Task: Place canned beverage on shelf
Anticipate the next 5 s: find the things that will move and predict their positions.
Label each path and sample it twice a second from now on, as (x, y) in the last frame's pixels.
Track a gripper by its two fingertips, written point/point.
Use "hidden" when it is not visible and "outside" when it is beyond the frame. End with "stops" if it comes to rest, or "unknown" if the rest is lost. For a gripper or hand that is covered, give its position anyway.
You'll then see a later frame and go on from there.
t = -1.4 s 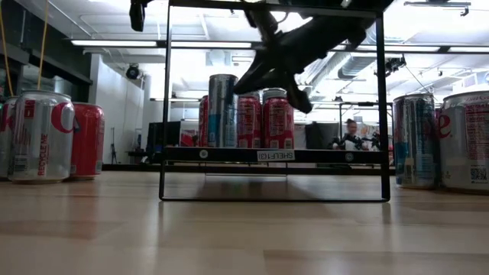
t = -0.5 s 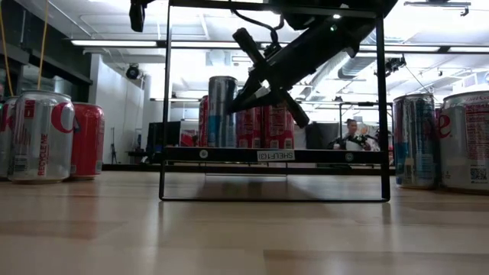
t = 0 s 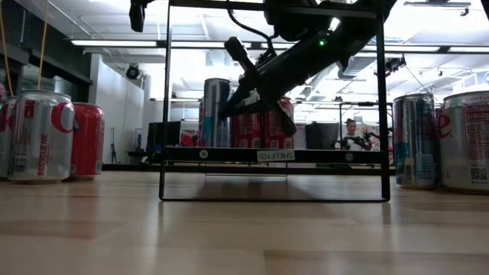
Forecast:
robot's right gripper: (221, 114)/(221, 114) (231, 125)/(231, 125) (227, 115)/(227, 115) (220, 113)/(220, 113) (216, 102)/(216, 102) (230, 89)/(230, 89) (305, 79)/(305, 79) (329, 78)/(329, 78) (330, 79)/(330, 79) (330, 79)/(330, 79) (335, 55)/(335, 55)

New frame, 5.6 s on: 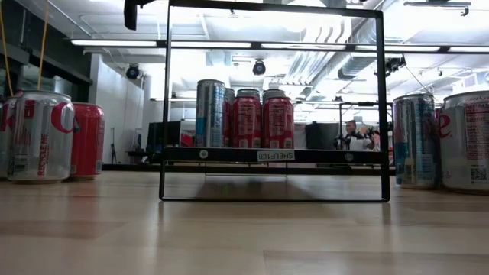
slim silver and blue can: (415, 141) (415, 141) (415, 141) (415, 141) (415, 141) (415, 141) (413, 139) (412, 137) (374, 128) (328, 118) (290, 109)
robot's right gripper: outside outside outside outside/(320, 5) (382, 37)/(404, 64) (393, 96)/(423, 99) (394, 116)/(422, 114) (399, 115)/(416, 114) (346, 45)/(360, 54) (286, 66)/(294, 73) (286, 84)/(294, 89)

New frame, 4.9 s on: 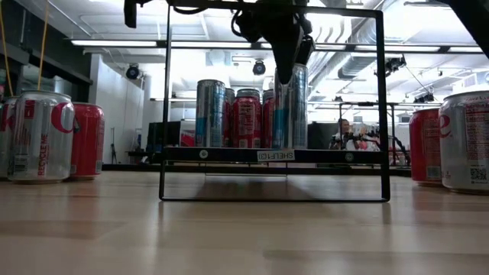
slim silver and blue can: (290, 109) (289, 109) (289, 109) (289, 109) (289, 109) (289, 109) (289, 109) (289, 109) (286, 110) (275, 111) (268, 112)
robot's right gripper: (286, 84)/(294, 88) (280, 84)/(290, 90) (280, 84)/(289, 90) (279, 84)/(288, 90) (269, 61)/(277, 71) (331, 22)/(327, 39) (331, 37)/(337, 58) (330, 83)/(330, 83) (315, 113)/(315, 113) (289, 101)/(289, 101) (275, 108)/(275, 108)

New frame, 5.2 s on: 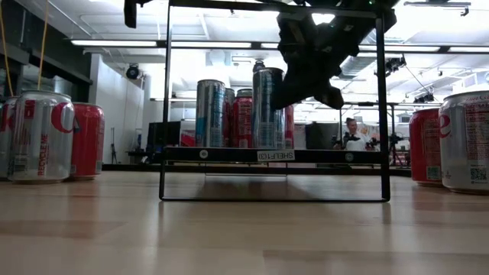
slim silver and blue can: (268, 112) (268, 112) (261, 113) (249, 115) (240, 116) stops
robot's right gripper: (276, 107)/(276, 107) (285, 97)/(285, 97) (274, 93)/(274, 93) (261, 96)/(261, 96) (251, 101)/(251, 101) (250, 100)/(250, 100) (259, 90)/(259, 90) (299, 12)/(299, 12) outside outside (341, 8)/(344, 37)

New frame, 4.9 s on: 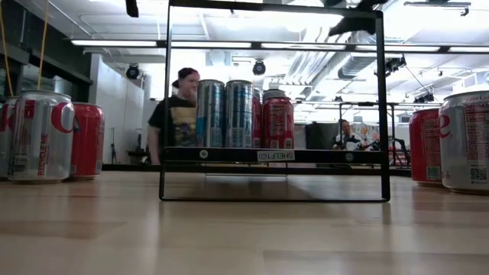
slim silver and blue can: hidden hidden hidden hidden (456, 86) (415, 71) (346, 66) (293, 89) (292, 92) (291, 95) (289, 103)
red cola can: (432, 147) (432, 147) (432, 147) (430, 147) (423, 147) (418, 148) stops
robot's right gripper: (323, 10)/(327, 35) (427, 55)/(463, 65) (442, 107)/outside (452, 121)/outside (469, 101)/outside (427, 47)/(452, 53) (332, 36)/(348, 49) (285, 65)/(298, 75) (286, 68)/(299, 77) (285, 69)/(300, 78) (282, 87)/(299, 92)

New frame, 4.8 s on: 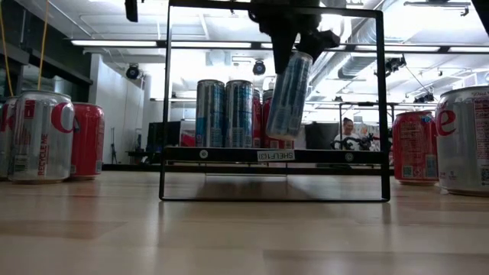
slim silver and blue can: (289, 96) (290, 110) (284, 112) (283, 113) (283, 113) (283, 113) (283, 113) (279, 114) (275, 116) stops
robot's left gripper: outside outside outside outside outside outside outside outside outside outside (177, 29)/(178, 29)
robot's right gripper: (283, 75)/(299, 81) (280, 93)/(297, 96) (270, 93)/(292, 99) (281, 61)/(298, 69) (315, 44)/(329, 53) (305, 52)/(322, 73) (301, 95)/(301, 95) (290, 103)/(290, 103) (282, 102)/(282, 102) (295, 106)/(295, 106) (290, 104)/(290, 104)

